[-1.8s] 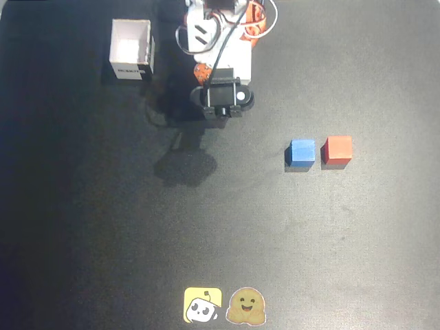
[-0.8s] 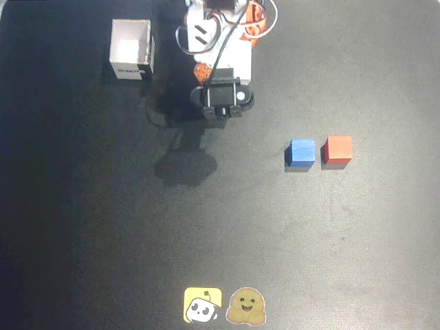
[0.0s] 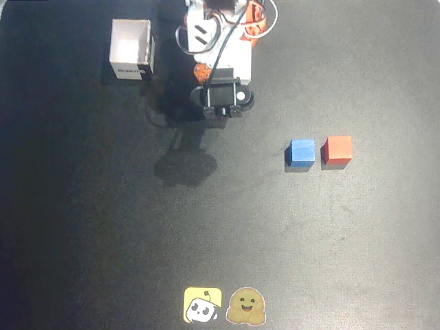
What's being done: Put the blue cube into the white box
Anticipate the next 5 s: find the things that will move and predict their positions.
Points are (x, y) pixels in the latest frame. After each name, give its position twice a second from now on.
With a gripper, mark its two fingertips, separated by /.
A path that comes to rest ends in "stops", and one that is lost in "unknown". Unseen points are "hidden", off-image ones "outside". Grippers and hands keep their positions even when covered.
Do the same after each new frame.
gripper: (227, 114)/(227, 114) (226, 118)/(226, 118) (240, 140)/(240, 140) (276, 169)/(273, 169) (294, 172)/(285, 172) (309, 168)/(293, 169) (307, 168)/(287, 169) (313, 167)/(291, 167) (317, 155)/(295, 155) (321, 148)/(296, 149) (323, 145)/(295, 146)

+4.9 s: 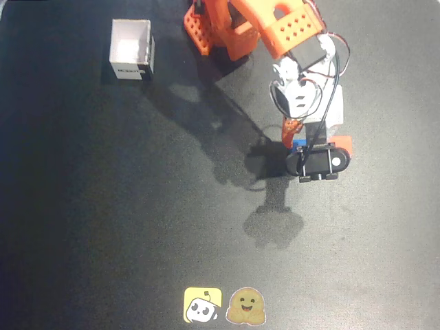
blue cube: (302, 153) (302, 153) (303, 153) (304, 153) (297, 149) hidden hidden (134, 52) (126, 32) (131, 34) hidden
gripper: (323, 146)/(296, 147) (320, 145)/(291, 145) (317, 148)/(289, 147) (318, 152)/(292, 151) (310, 150)/(293, 149) (262, 144)/(243, 142) (171, 102)/(153, 96) (138, 68)/(122, 58) (130, 47)/(115, 35) (133, 50)/(119, 37) (135, 55)/(116, 40)

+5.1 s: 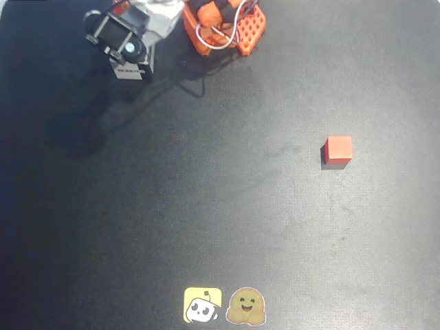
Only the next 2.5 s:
gripper: (133, 54)/(121, 45) (137, 84)/(137, 84) (215, 116)/(215, 116) (230, 109)/(230, 109) (225, 116)/(225, 116) (225, 114)/(225, 114)

